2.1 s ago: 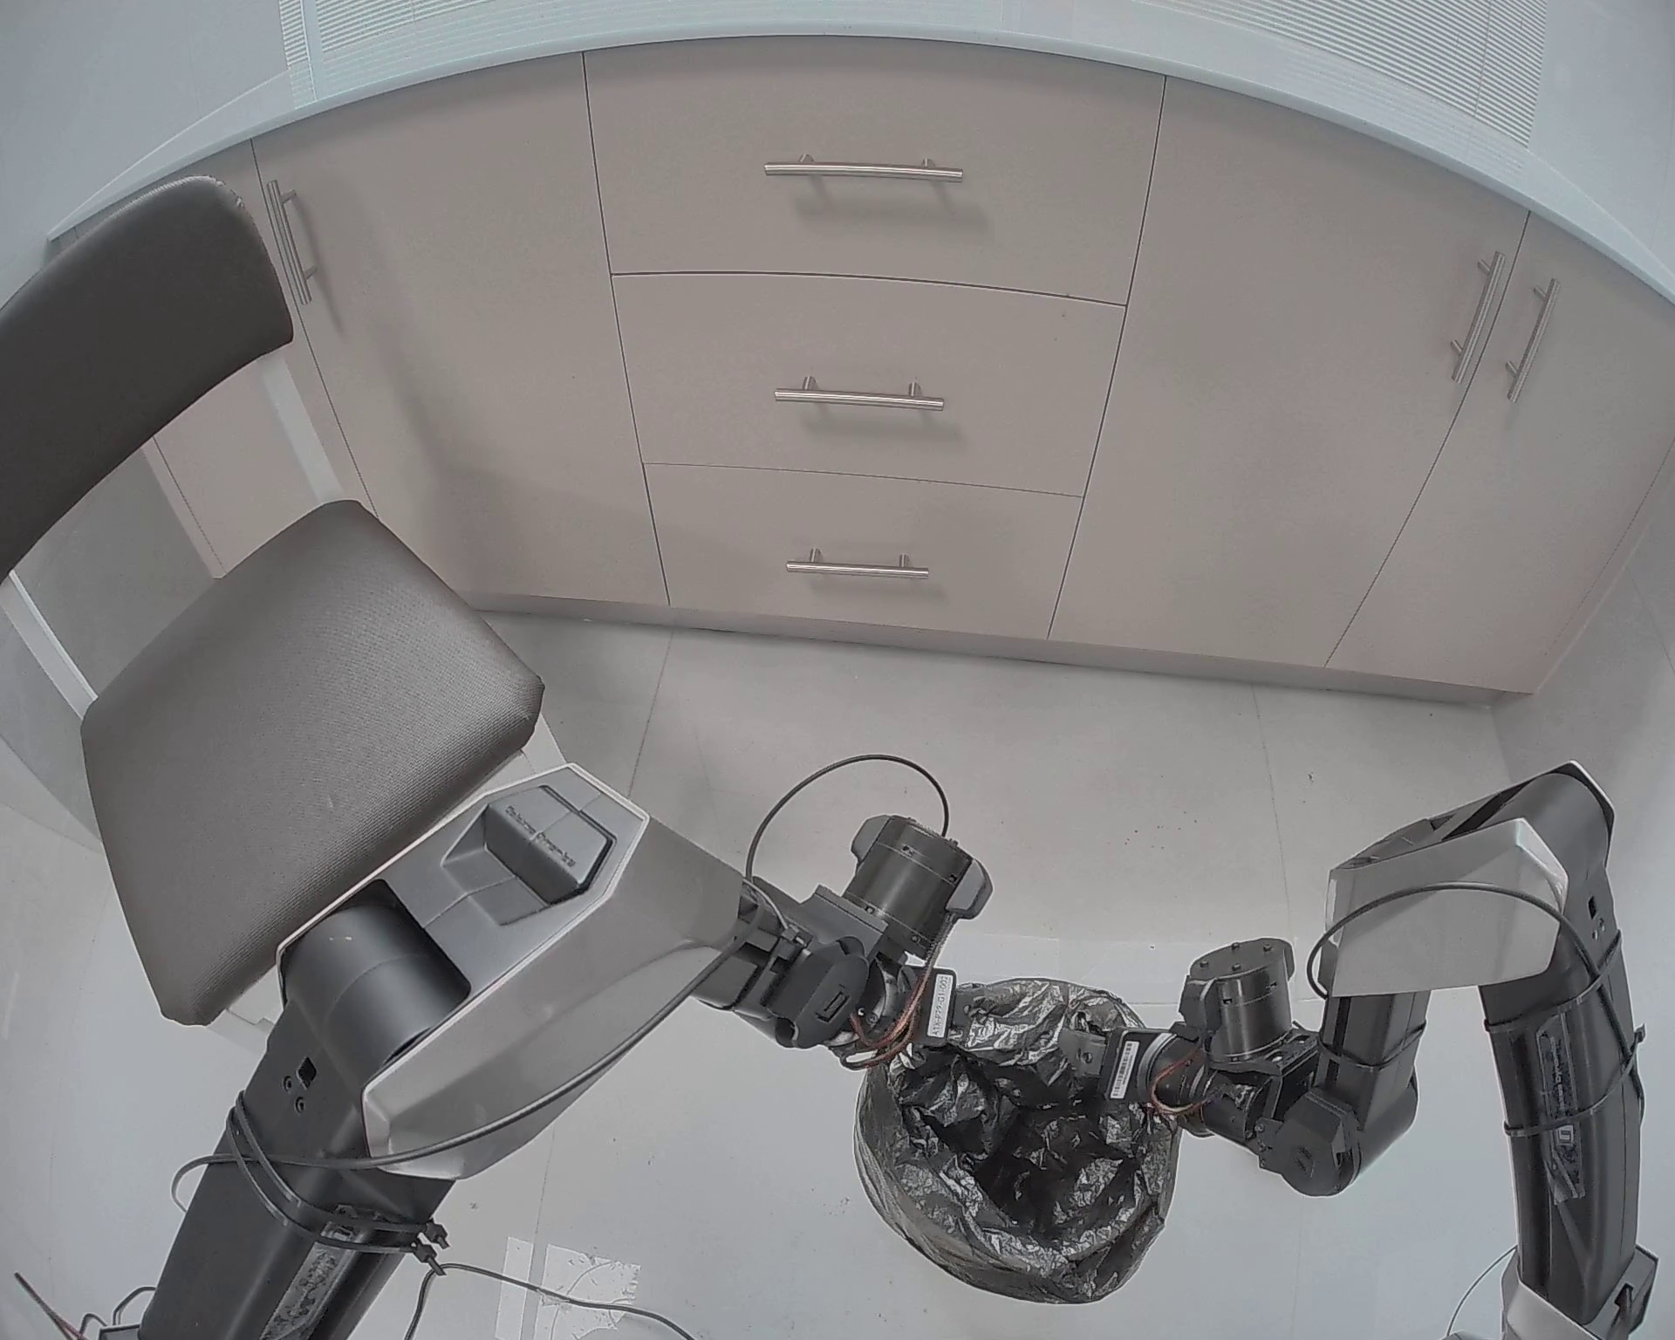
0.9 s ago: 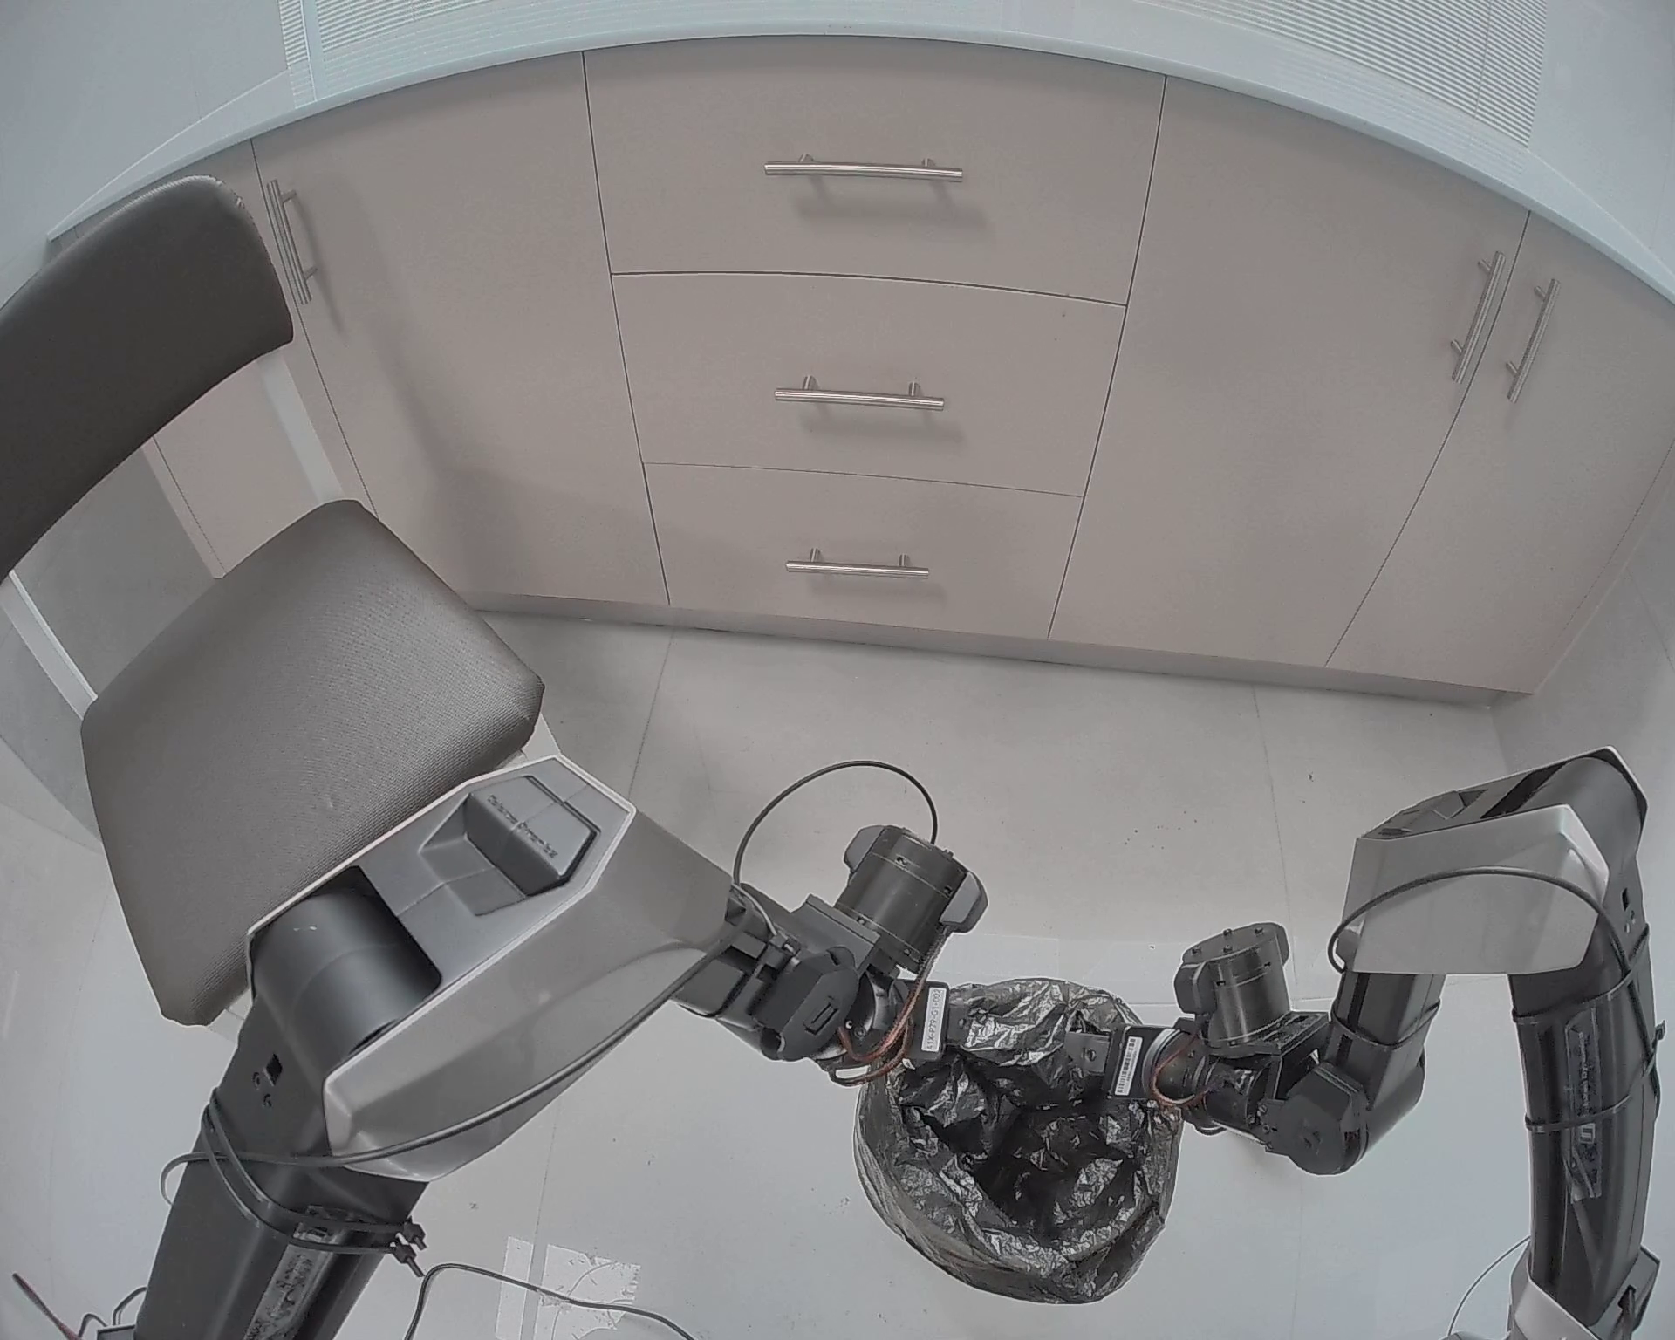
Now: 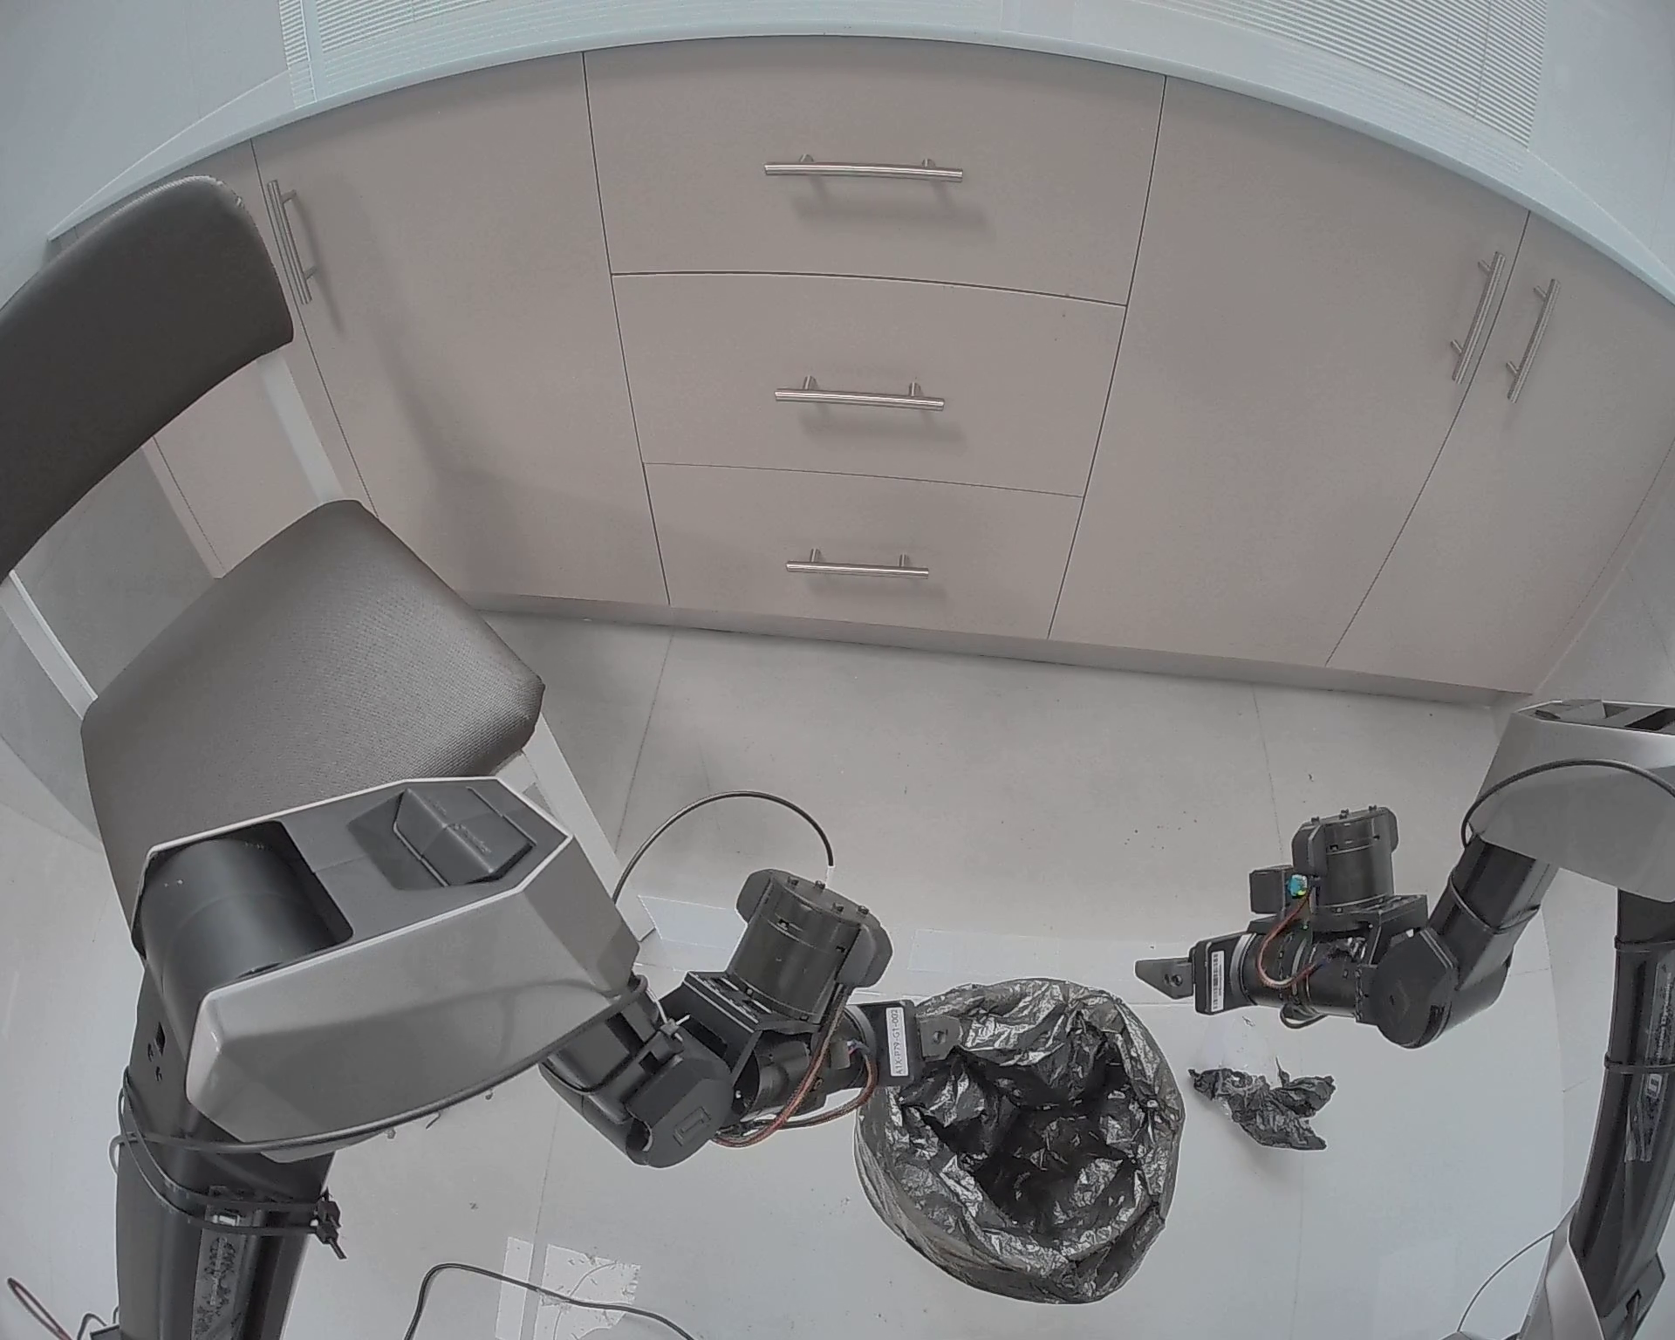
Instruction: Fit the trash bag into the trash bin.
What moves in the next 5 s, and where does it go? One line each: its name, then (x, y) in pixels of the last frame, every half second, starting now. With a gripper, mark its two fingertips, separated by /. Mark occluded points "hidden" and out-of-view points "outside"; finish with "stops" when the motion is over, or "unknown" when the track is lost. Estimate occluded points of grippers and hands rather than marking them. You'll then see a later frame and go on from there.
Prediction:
robot's right gripper: (1145, 964)/(1239, 942) (1138, 875)/(1227, 853) (1123, 895)/(1210, 866) (1096, 936)/(1179, 903) (1083, 991)/(1157, 942) (1019, 1015)/(1097, 964) (1011, 1025)/(1095, 971) (991, 1021)/(1080, 972) (1044, 1048)/(1137, 997) (1102, 1062)/(1198, 1014) (1122, 1038)/(1220, 996)

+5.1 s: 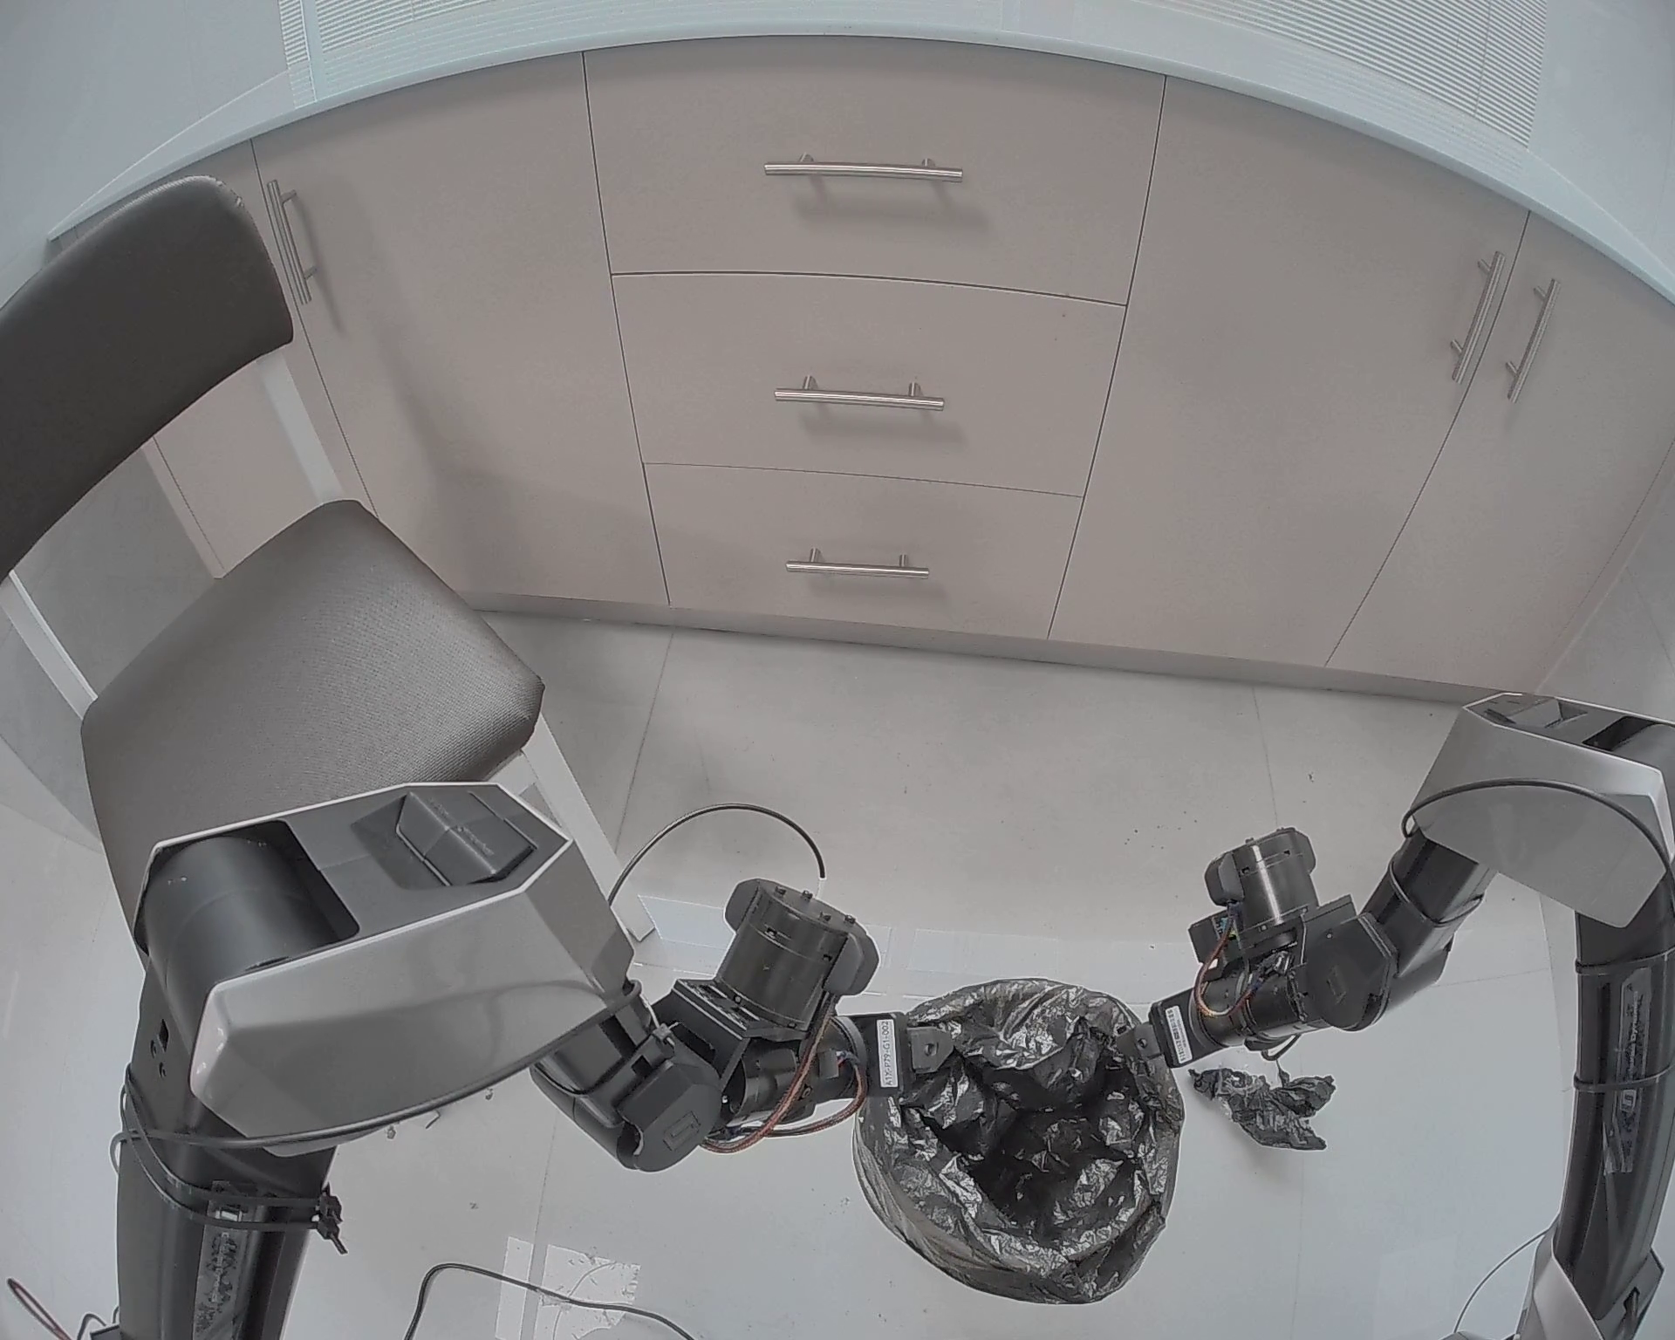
robot's right gripper: (1126, 1037)/(1225, 996) (1150, 1041)/(1249, 1000) (1160, 1033)/(1259, 993) (1180, 1037)/(1277, 999) (1173, 1033)/(1268, 998) (1175, 906)/(1270, 886) (1183, 759)/(1272, 750) (1192, 1055)/(1271, 1030) (1210, 1077)/(1286, 1049) (1204, 1043)/(1269, 1012) (1238, 1030)/(1243, 1028)

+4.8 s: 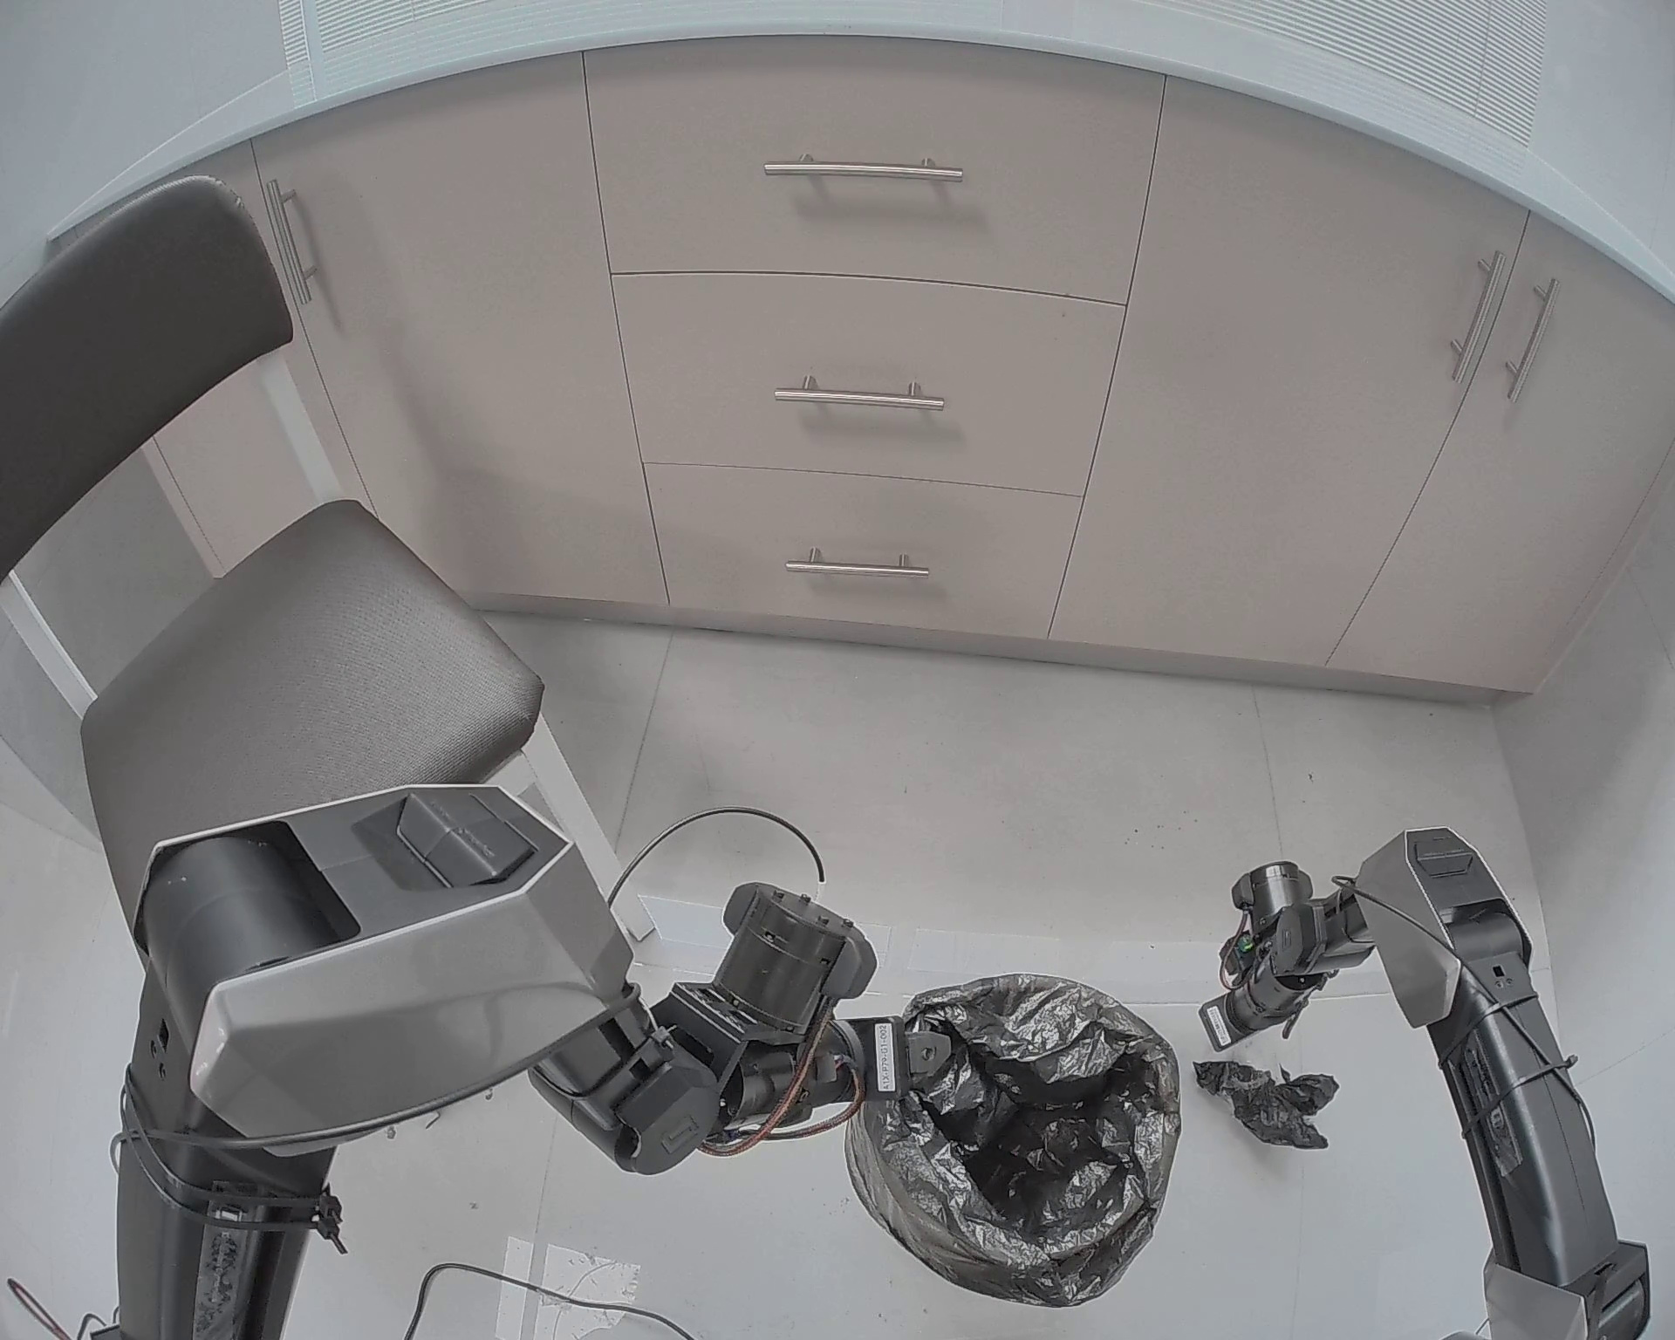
crumpled black and white plastic bundle: (1261, 1084) (1279, 1121) (1311, 1089) (1347, 1040) (1319, 1020) (1189, 1051) (1098, 1091) (1080, 1126) (1074, 1142) (1053, 1146) (1024, 1138)
robot's left gripper: (817, 1050)/(943, 1044) (818, 1047)/(944, 1041) (819, 1047)/(944, 1042) (812, 1043)/(938, 1040) (680, 937)/(823, 941) (325, 857)/(454, 846) (63, 960)/(145, 953) (42, 1096)/(146, 1122) (52, 1119)/(156, 1145) stops
robot's right gripper: (1233, 1029)/(1237, 1027) (1241, 1053)/(1245, 1051) (1263, 1113)/(1268, 1111) (1308, 989)/(1314, 985) (1256, 944)/(1263, 940) (1103, 951)/(1111, 947) (1013, 1000)/(1021, 996) (1009, 1049)/(1017, 1045) (1011, 1069)/(1018, 1065) (981, 1063)/(988, 1060) (955, 1043)/(961, 1039)

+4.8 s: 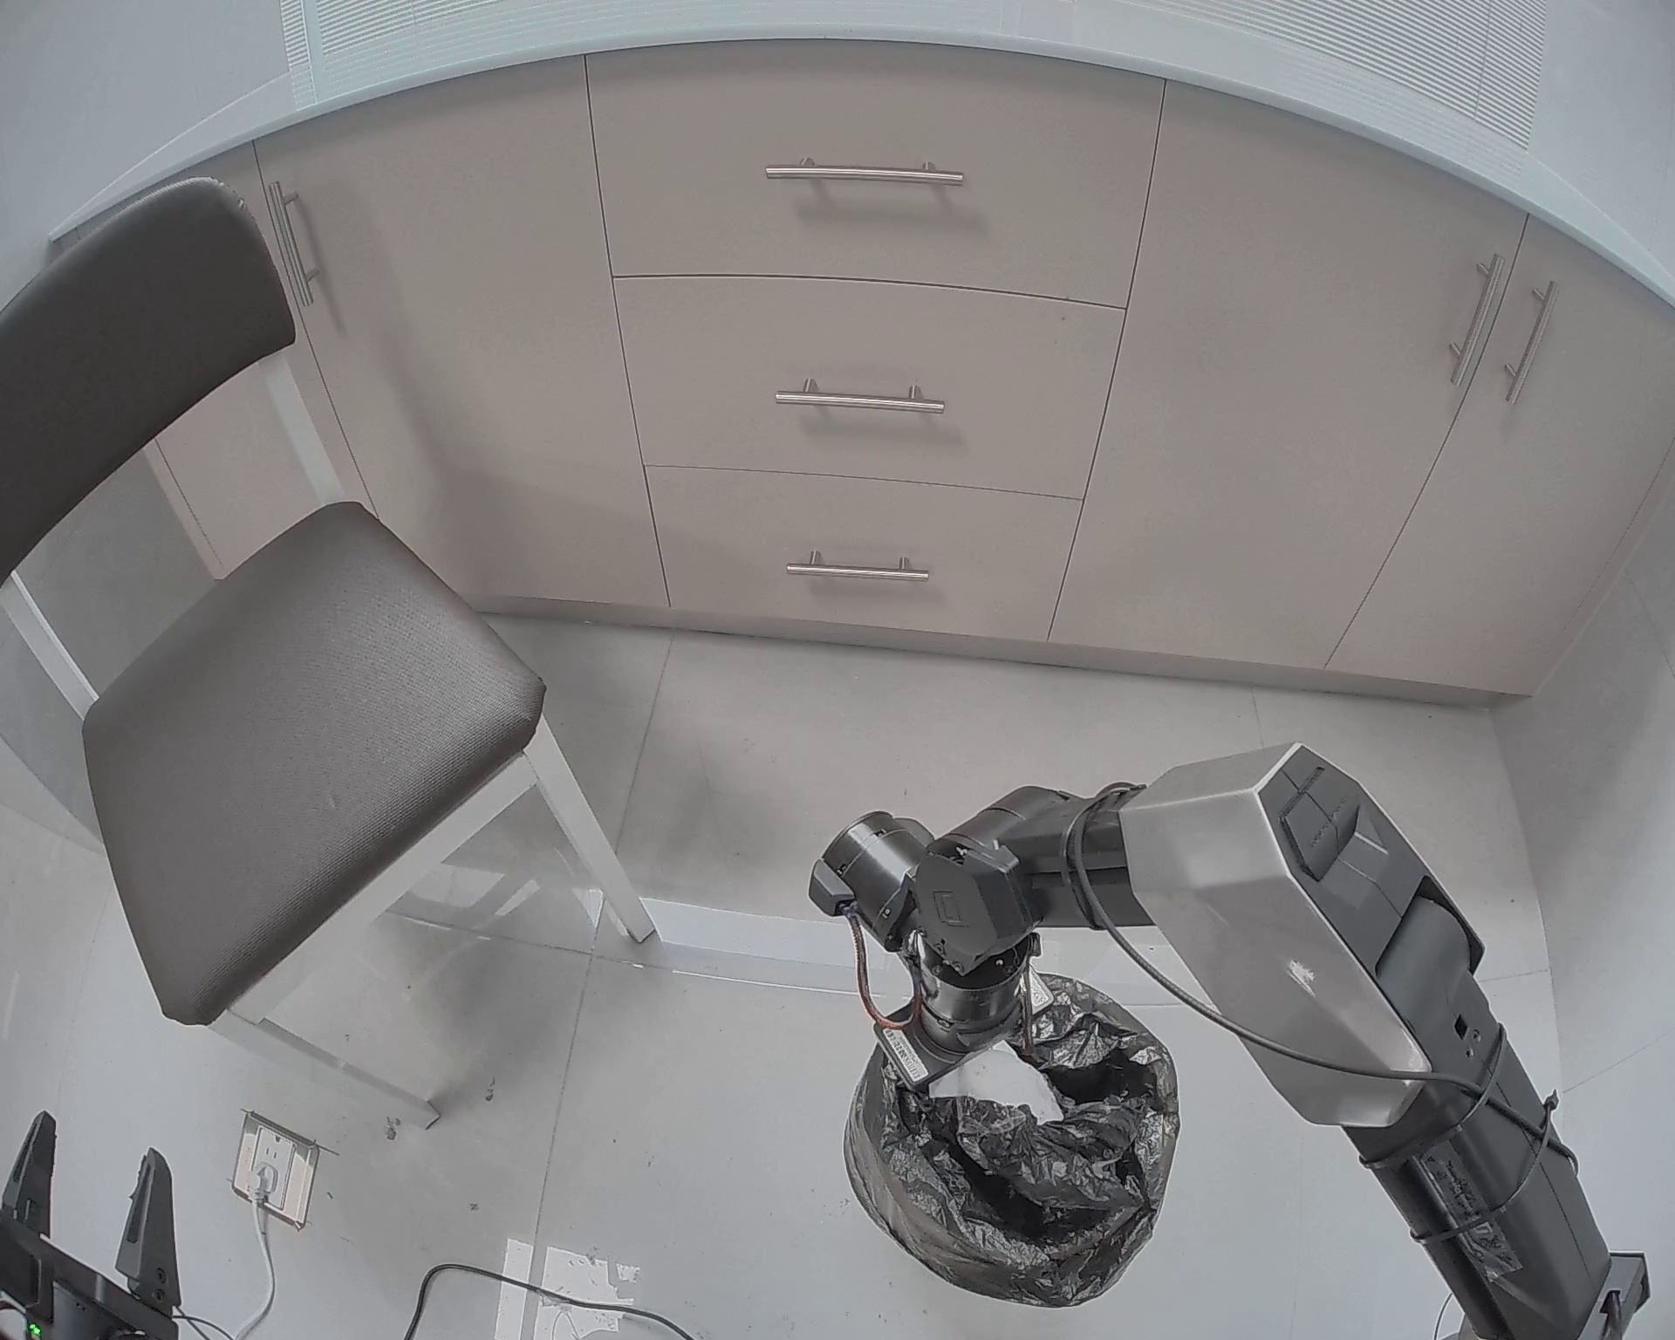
crumpled black and white plastic bundle: (1026, 1138) (1021, 1136) (1016, 1134) (1000, 1144) (1000, 1152) (997, 1157) (989, 1159) stops
robot's right gripper: (956, 1049)/(963, 1045) (956, 1042)/(963, 1038) (939, 1056)/(982, 1029) (926, 1073)/(1031, 1009) (1000, 1080)/(1007, 1076) (983, 1104)/(987, 1102) (994, 1124)/(998, 1121) (998, 1128)/(1002, 1125) (1058, 1076)/(1063, 1073) (1182, 922)/(1187, 918) (1453, 851)/(1458, 848)

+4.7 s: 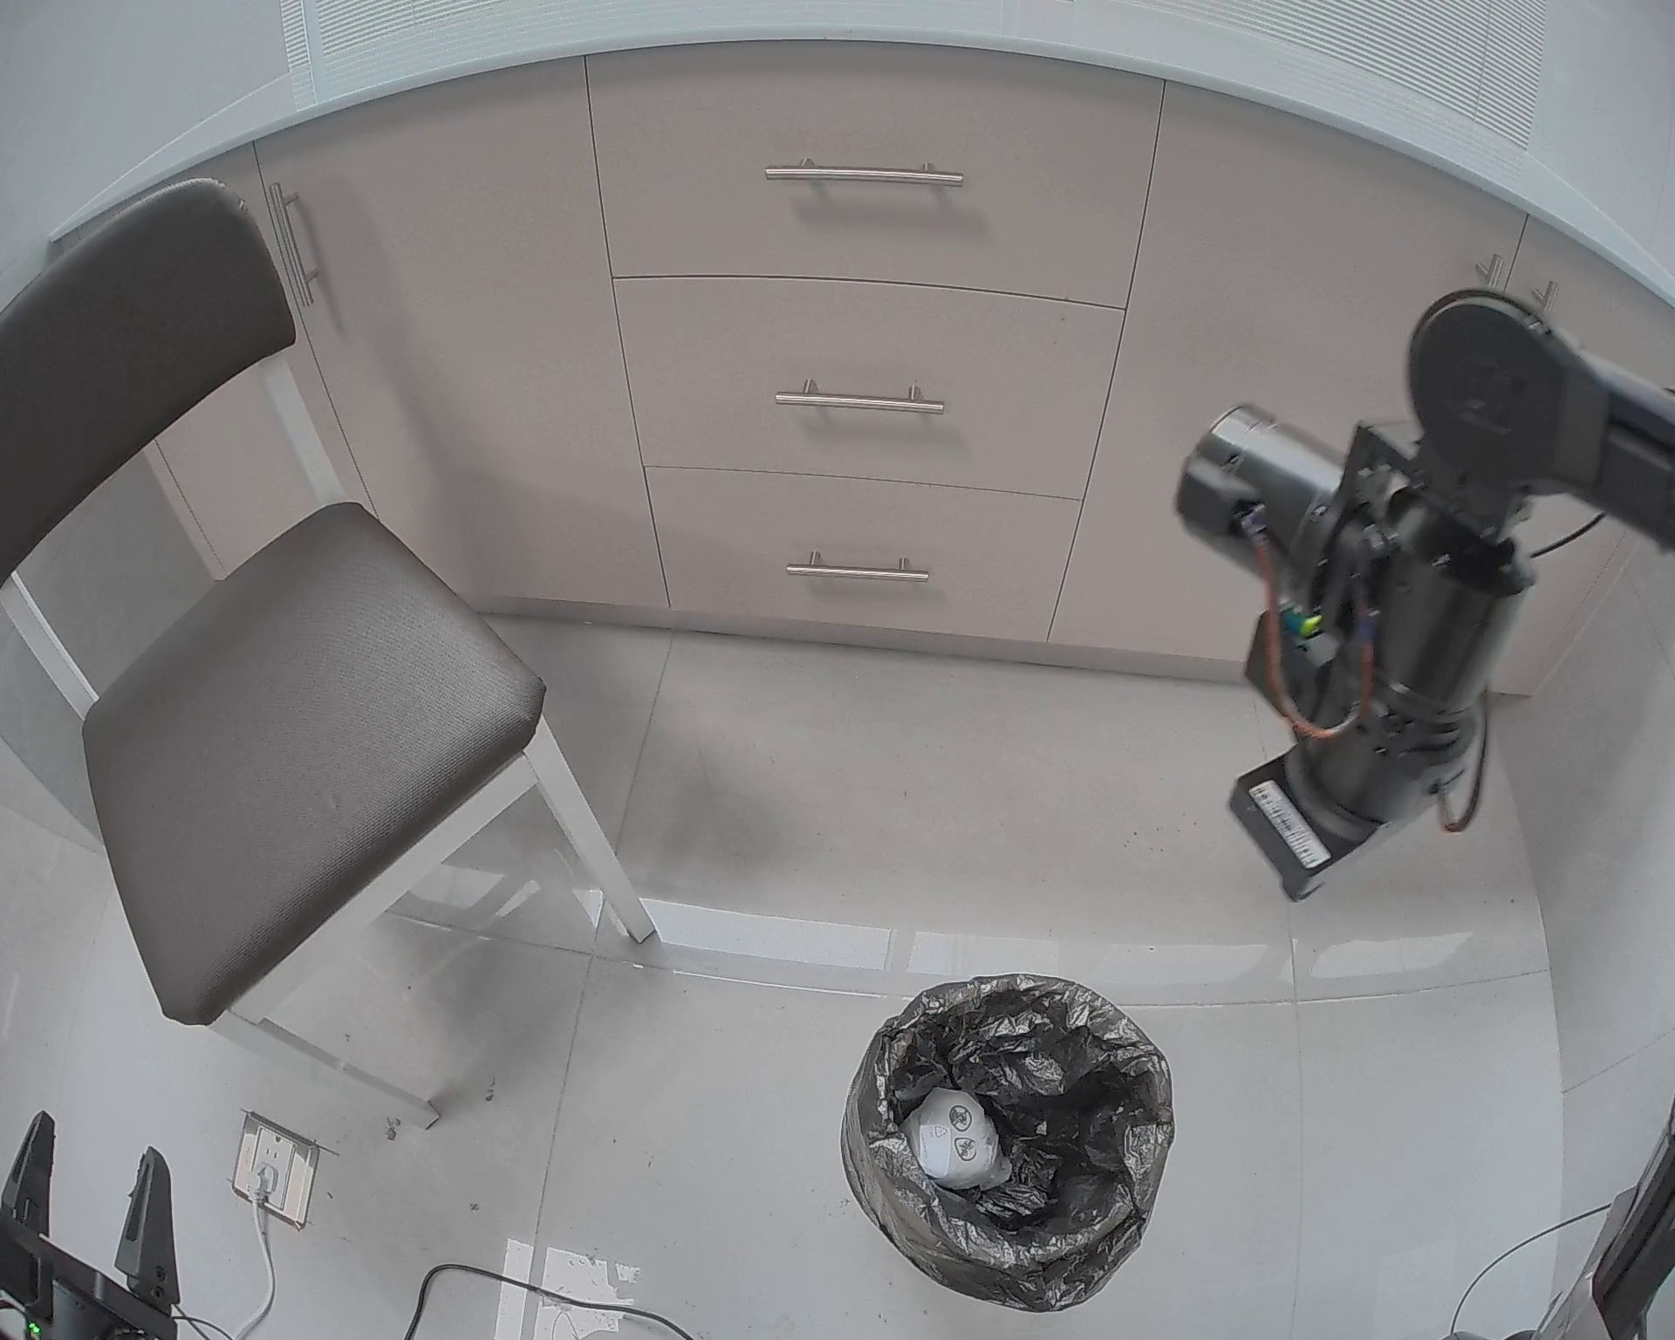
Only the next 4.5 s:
robot's left gripper: (54, 1121)/(156, 1154) (73, 1126)/(190, 1181) stops
robot's right gripper: (1296, 886)/(1302, 882) (1554, 799)/(1558, 795) outside outside outside outside outside (1672, 1061)/(1673, 1060) (1613, 1105)/(1617, 1102) (1611, 1107)/(1615, 1104)

